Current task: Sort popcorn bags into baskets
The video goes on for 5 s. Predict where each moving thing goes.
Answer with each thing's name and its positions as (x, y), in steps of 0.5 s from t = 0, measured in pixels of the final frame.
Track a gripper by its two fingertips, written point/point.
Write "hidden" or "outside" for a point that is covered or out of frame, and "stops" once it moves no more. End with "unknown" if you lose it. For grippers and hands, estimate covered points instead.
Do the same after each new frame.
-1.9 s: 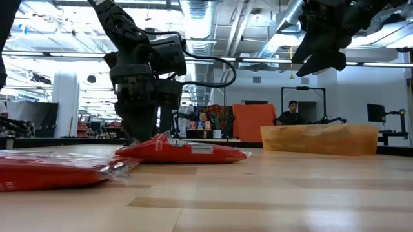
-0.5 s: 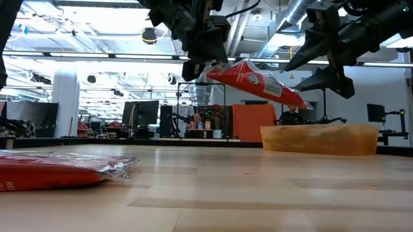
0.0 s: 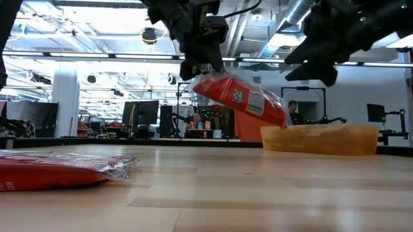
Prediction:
red popcorn bag: (240, 99) (244, 95) (241, 97) (247, 100) (285, 91) (296, 104) (293, 111) (294, 124) (295, 131) (295, 132) (296, 135)
robot's left gripper: (223, 73)/(223, 73) (225, 68)/(225, 68) (226, 68)/(226, 68) (224, 60)/(225, 57) (223, 41)/(225, 35) (225, 43)/(226, 37) (215, 56)/(216, 50) (214, 61)/(216, 54) (217, 70)/(219, 61) stops
robot's right gripper: (284, 64)/(286, 80) (263, 69)/(262, 82) (252, 85)/(249, 99) (254, 93)/(254, 94) (293, 82)/(293, 81) (302, 93)/(301, 91) (298, 103)/(296, 98) (306, 104)/(305, 94) (305, 112)/(309, 107) (303, 121)/(307, 117) (308, 132)/(309, 130)

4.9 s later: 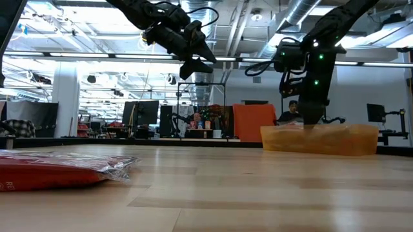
red popcorn bag: (296, 135) (298, 134) (298, 134) (299, 135) (300, 129) (287, 101) (265, 38) (246, 4) (236, 1) (234, 3) (240, 12)
robot's left gripper: (214, 71)/(217, 62) (214, 72)/(217, 63) (214, 72)/(217, 65) (213, 75)/(216, 69) (212, 75)/(215, 69) (217, 69)/(219, 62) (226, 44)/(225, 31) (231, 19)/(227, 2) outside outside (235, 18)/(235, 18)
robot's right gripper: (307, 133)/(309, 129) (300, 121)/(300, 121) (308, 106)/(311, 106) (311, 125)/(323, 123) (317, 134)/(318, 133) (300, 100)/(301, 100) (271, 27)/(271, 27) outside outside outside outside/(267, 8)

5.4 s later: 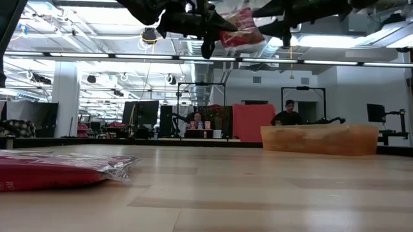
red popcorn bag: (241, 30) (242, 30) (244, 29) (245, 28) (246, 27) (265, 61) (284, 94) (297, 117) (298, 120) (298, 124) (296, 134)
robot's left gripper: (239, 27)/(239, 26) (239, 28)/(239, 27) (240, 28)/(240, 27) (241, 26)/(241, 25) (244, 30)/(244, 27) (229, 50)/(231, 32) (222, 58)/(225, 42) (221, 61)/(225, 45) (219, 64)/(223, 48) (202, 76)/(206, 59) (157, 76)/(156, 56)
robot's right gripper: (252, 15)/(254, 30) outside/(261, 16) (254, 13)/(256, 28) (245, 18)/(247, 32) (246, 27)/(246, 28) (258, 22)/(258, 23) (291, 83)/(292, 84) (298, 105)/(301, 108) (291, 112)/(300, 120) (293, 110)/(307, 119) (300, 96)/(313, 102)

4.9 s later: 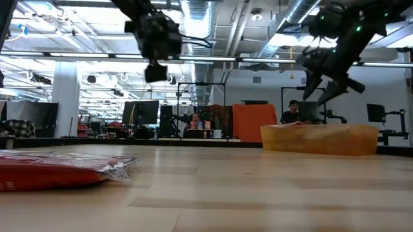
red popcorn bag: (57, 169) (57, 169) (58, 172) (59, 175) (57, 165) (129, 140) (197, 90) (216, 63) (201, 148) (203, 148) (210, 148)
robot's left gripper: (170, 81)/(172, 62) (106, 93)/(95, 70) (74, 122)/(49, 102) (28, 180)/outside outside (108, 127)/(108, 127) (194, 70)/(194, 70) (221, 14)/(221, 14) (196, 47)/(196, 46) (176, 116)/(181, 114) (166, 162)/(171, 160)
robot's right gripper: (302, 100)/(316, 106) (299, 95)/(311, 101) (298, 93)/(308, 100) (299, 92)/(308, 98) (299, 92)/(307, 98) (292, 73)/(298, 83) (300, 42)/(304, 55) (279, 34)/(288, 58) (268, 57)/(273, 71) (262, 68)/(267, 82) (259, 70)/(266, 85)

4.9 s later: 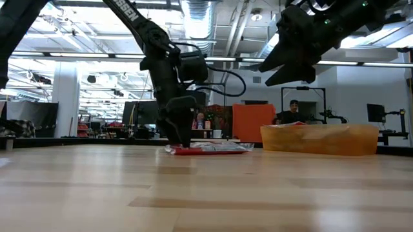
red popcorn bag: (209, 148) (212, 147) (221, 100) (228, 76) (236, 69) (256, 75) (298, 94) (324, 102) (330, 117) (334, 125) (334, 128)
robot's left gripper: (168, 157)/(173, 157) (172, 158)/(173, 158) (200, 93)/(200, 93) (211, 76)/(211, 75) (213, 71)/(214, 69) (222, 69)/(225, 54) (231, 61)/(232, 45) stops
robot's right gripper: (260, 70)/(266, 84) (261, 72)/(269, 87) (273, 64)/(265, 68) (264, 62)/(253, 59) (247, 82)/(241, 74) (265, 83)/(264, 83) (293, 89)/(295, 90) (321, 92)/(325, 94) (324, 110)/(335, 114) (334, 111)/(352, 116) (354, 121)/(370, 122)

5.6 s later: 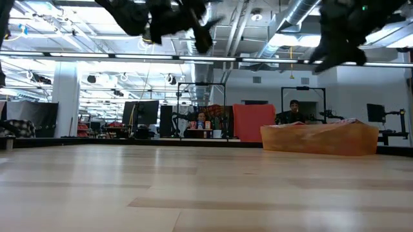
robot's left gripper: (227, 15)/outside (169, 15)/(163, 0) (136, 3)/outside (116, 15)/outside (115, 40)/(106, 25) (112, 60)/(106, 47) (109, 63)/(101, 50) (108, 65)/(101, 51) (109, 67)/(103, 55) stops
robot's right gripper: (309, 66)/(317, 74) (299, 23)/(298, 37) (336, 6)/(331, 23) (325, 33)/(323, 49) (339, 20)/(335, 34) (323, 52)/(320, 65) (318, 60)/(318, 71) stops

